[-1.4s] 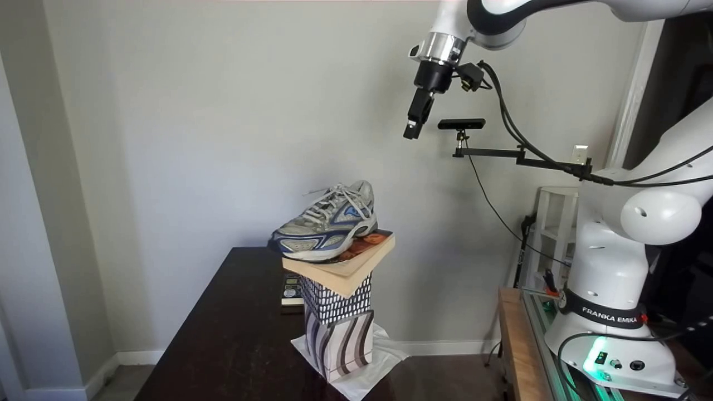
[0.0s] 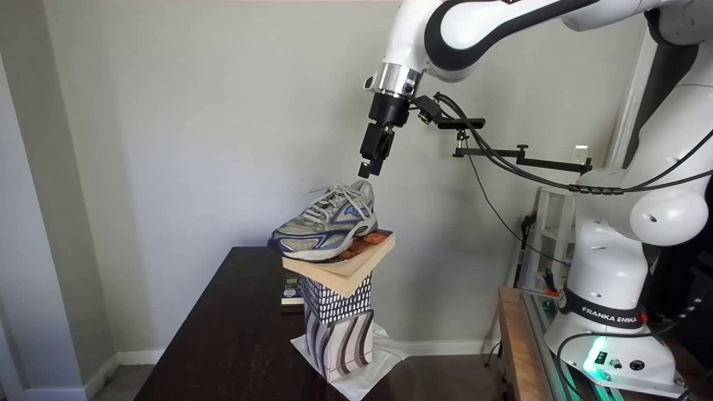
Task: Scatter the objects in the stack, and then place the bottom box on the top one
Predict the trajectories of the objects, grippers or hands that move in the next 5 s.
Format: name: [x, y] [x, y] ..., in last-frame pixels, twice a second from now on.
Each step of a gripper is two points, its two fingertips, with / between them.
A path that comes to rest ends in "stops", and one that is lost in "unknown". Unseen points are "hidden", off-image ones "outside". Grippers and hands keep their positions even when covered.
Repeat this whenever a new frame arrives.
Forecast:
gray and blue running shoe: [329, 224] [329, 224] [329, 224] [331, 224] [337, 223] [332, 215] [330, 200] [332, 182] [345, 182] [350, 190] [348, 198]
gripper: [374, 174]/[363, 177] [373, 180]/[359, 183] [372, 185]/[357, 188] [368, 193]/[360, 195] [365, 195]/[361, 196] [364, 192]/[360, 193] [362, 177]/[358, 177] [369, 167]/[364, 166] [384, 169]/[379, 169] [390, 180]/[384, 179] [387, 189]/[382, 189]

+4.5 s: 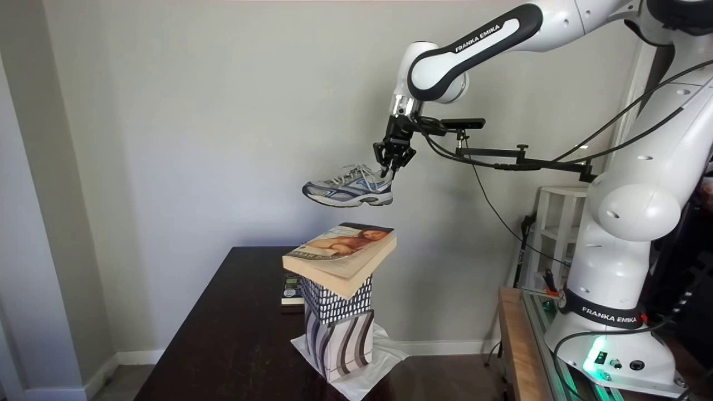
gray and blue running shoe: [350, 189] [348, 197] [349, 200] [345, 207] [335, 215] [328, 224] [324, 233] [321, 242] [321, 248] stops
gripper: [390, 179]/[384, 178] [387, 188]/[381, 188] [387, 191]/[381, 191] [384, 197]/[378, 197] [373, 207]/[368, 206] [365, 215]/[360, 215] [360, 224]/[354, 224] [357, 232]/[352, 232] [353, 235]/[346, 235] [354, 225]/[335, 223] [355, 207]/[332, 204]

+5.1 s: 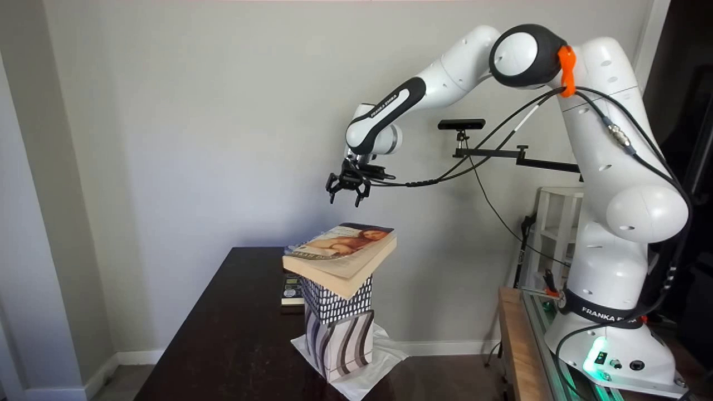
gripper: [356, 206]/[333, 203] [360, 209]/[338, 205] [369, 219]/[350, 214] [371, 226]/[356, 218] [372, 227]/[357, 219] [368, 224]/[356, 213] [367, 226]/[361, 208] [373, 232]/[370, 209] [374, 245]/[374, 220] [369, 250]/[367, 224] [368, 248]/[367, 233]

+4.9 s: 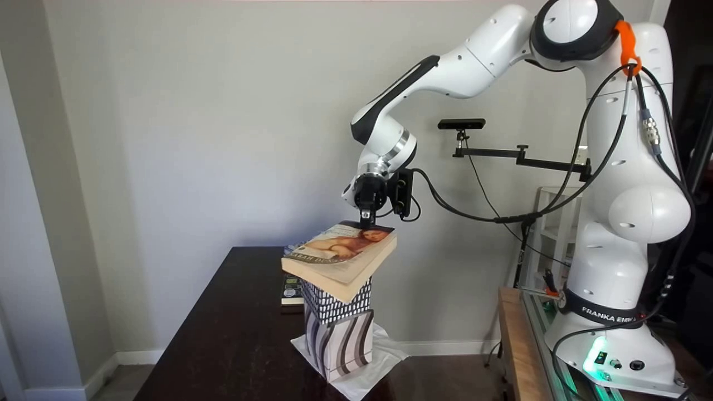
paperback book with portrait cover: [340, 256] [338, 258] [335, 257] [326, 253] [309, 235] [294, 220] [287, 216] [292, 222] [302, 233] [313, 244] [320, 256]
gripper: [368, 249]/[367, 230] [367, 244]/[366, 235] [364, 238]/[364, 230] [355, 234]/[355, 225] [340, 221]/[342, 211] [324, 205]/[323, 196] [315, 198]/[311, 190] [316, 203]/[311, 196] [322, 212]/[316, 206] [333, 225]/[326, 219] [339, 232]/[332, 226]

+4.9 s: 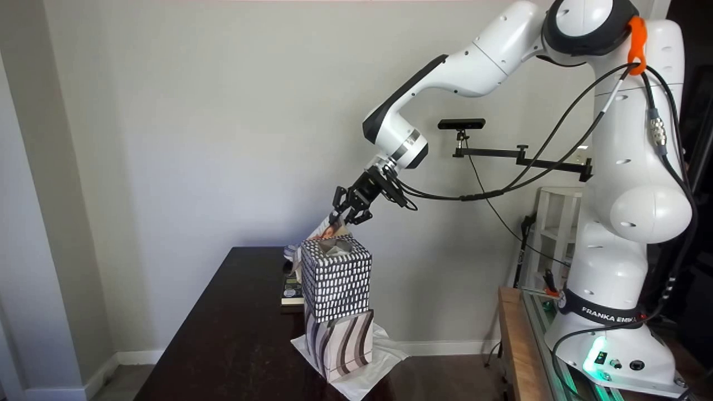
paperback book with portrait cover: [320, 254] [321, 262] [323, 270] [324, 273] [325, 274] [326, 275] [325, 275] [323, 275] [320, 279] stops
gripper: [339, 231]/[332, 225] [338, 236]/[332, 230] [342, 248]/[335, 242] [345, 250]/[338, 244] [352, 252]/[344, 248] [355, 253]/[347, 249] [354, 254]/[347, 250] [352, 255]/[344, 251] [357, 260]/[341, 252] [364, 259]/[338, 248] [364, 249]/[339, 238]

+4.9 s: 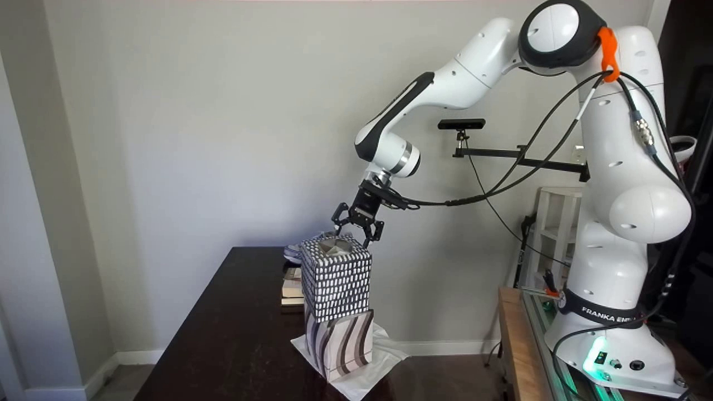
black tissue box with white dashes: [336, 276] [336, 276] [336, 276] [336, 276] [336, 276] [336, 276] [325, 273] [310, 269] [289, 266] [274, 272] [271, 292]
gripper: [363, 252]/[337, 241] [367, 241]/[344, 234] [358, 230]/[341, 227] [345, 228]/[336, 227] [340, 233]/[336, 234] [337, 243]/[335, 247] [331, 251]/[330, 252] [323, 251]/[323, 251] [306, 243]/[305, 243] [294, 252]/[292, 252] [290, 272]/[288, 273]

